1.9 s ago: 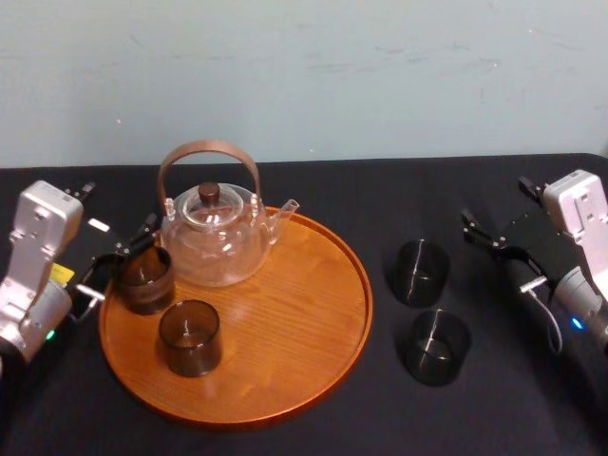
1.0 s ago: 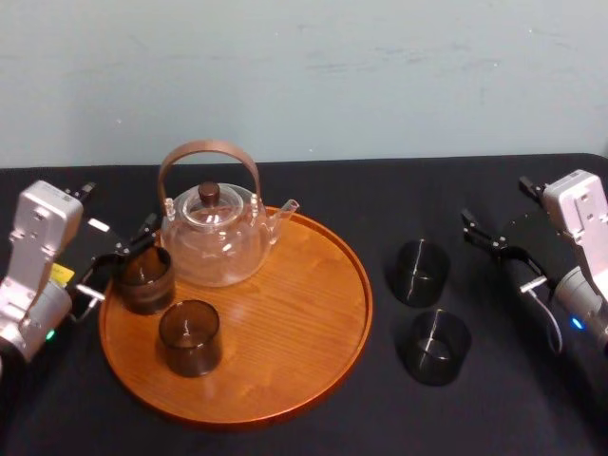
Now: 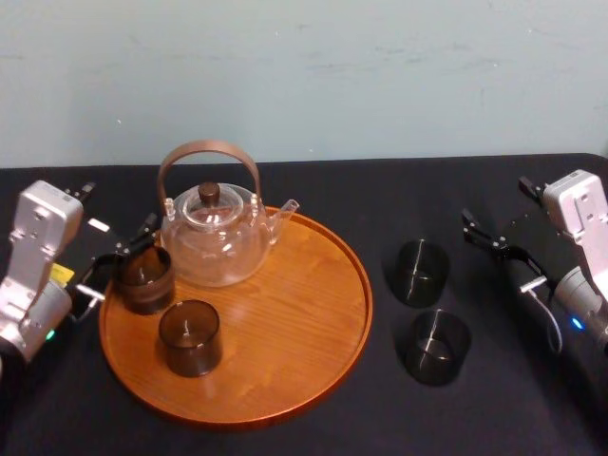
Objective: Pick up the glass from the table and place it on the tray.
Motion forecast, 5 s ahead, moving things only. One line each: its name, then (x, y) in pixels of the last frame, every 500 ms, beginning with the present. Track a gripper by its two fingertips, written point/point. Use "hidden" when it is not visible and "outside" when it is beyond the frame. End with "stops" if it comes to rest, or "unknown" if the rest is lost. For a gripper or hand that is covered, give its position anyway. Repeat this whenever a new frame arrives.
robot's right gripper: (468, 209)/(522, 181) (467, 209)/(520, 182) (478, 233)/(529, 204) (480, 289)/(522, 249) (479, 335)/(513, 285) (464, 369)/(490, 314) (449, 372)/(476, 319) (440, 366)/(468, 317) (429, 364)/(457, 316) (418, 360)/(446, 313) (413, 357)/(441, 310)

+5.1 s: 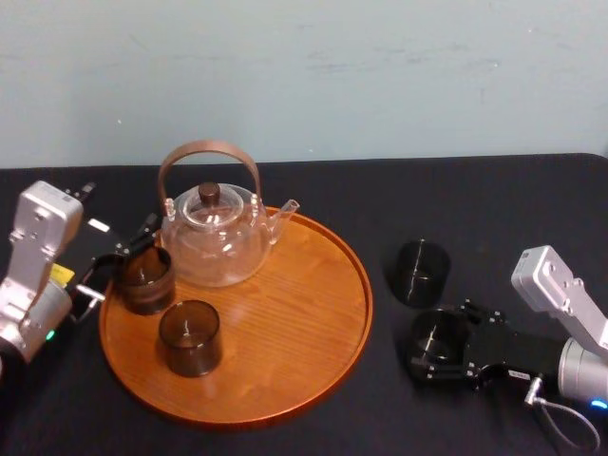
smoky glass cup: (438, 348) (439, 344) (440, 337) (427, 307) (381, 291) (329, 297) (301, 310) (298, 320) (296, 329) (296, 335) (295, 336)
robot's right gripper: (413, 357)/(441, 310) (415, 355)/(440, 312) (416, 350)/(442, 307) (403, 317)/(429, 273) (354, 305)/(378, 258) (298, 313)/(320, 262) (276, 325)/(297, 277) (273, 333)/(295, 288) (271, 341)/(293, 297) (272, 347)/(294, 303) (273, 348)/(295, 304)

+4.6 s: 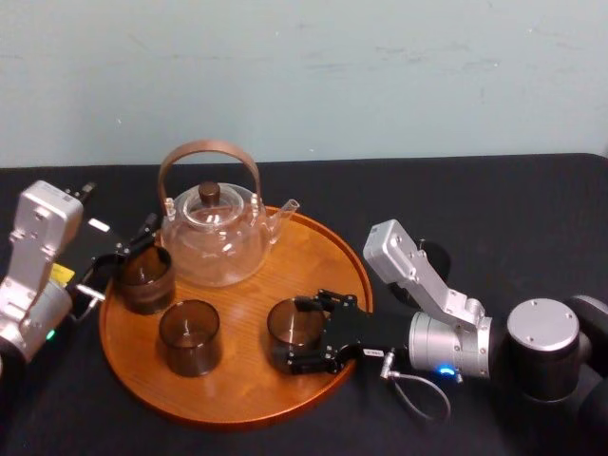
robot's right gripper: (273, 347)/(295, 303) (273, 348)/(295, 303) (273, 350)/(297, 302) (285, 349)/(309, 301) (323, 353)/(347, 304) (365, 345)/(390, 296) (403, 304)/(435, 264) (428, 269)/(464, 232) (451, 261)/(489, 230) (440, 284)/(476, 252) (427, 292)/(462, 259)

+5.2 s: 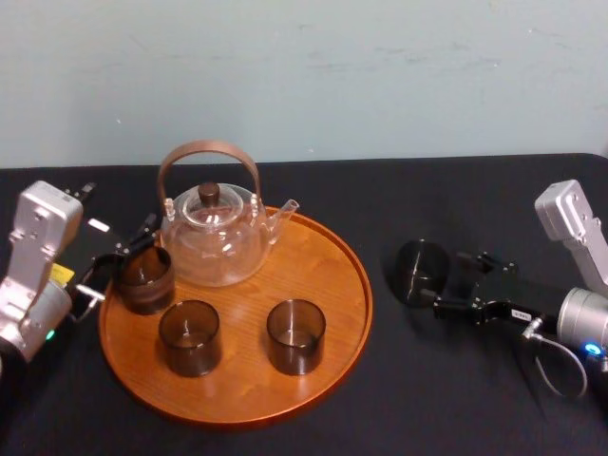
smoky glass cup: (421, 274) (421, 274) (421, 274) (421, 274) (421, 274) (421, 273) (414, 266) (397, 250) (381, 235) (360, 231) (333, 244)
robot's right gripper: (423, 291)/(458, 259) (416, 288)/(450, 258) (410, 277)/(446, 247) (402, 274)/(437, 244) (397, 274)/(432, 245) (398, 273)/(431, 245) (399, 272)/(430, 245) (403, 249)/(436, 222) (383, 223)/(414, 191) (327, 230)/(354, 195) (303, 245)/(329, 211)

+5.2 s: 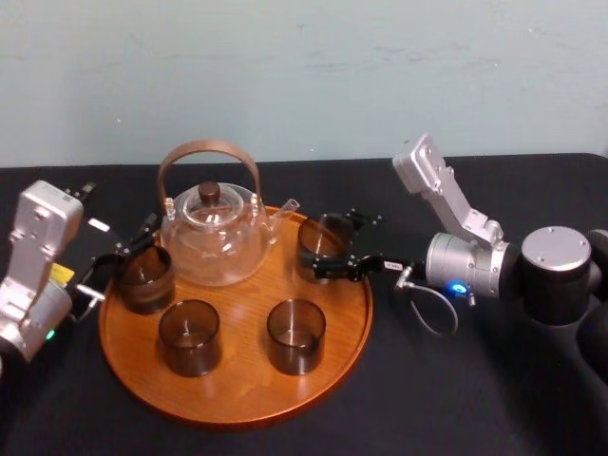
smoky glass cup: (322, 250) (323, 259) (324, 266) stops
robot's right gripper: (301, 254)/(328, 220) (301, 264)/(327, 232) (302, 270)/(328, 238) (303, 273)/(330, 239) (302, 273)/(331, 238) (323, 273)/(352, 237) (369, 275)/(399, 238) (411, 250)/(446, 216) (435, 208)/(481, 184) (441, 224)/(488, 203) (440, 229)/(486, 209)

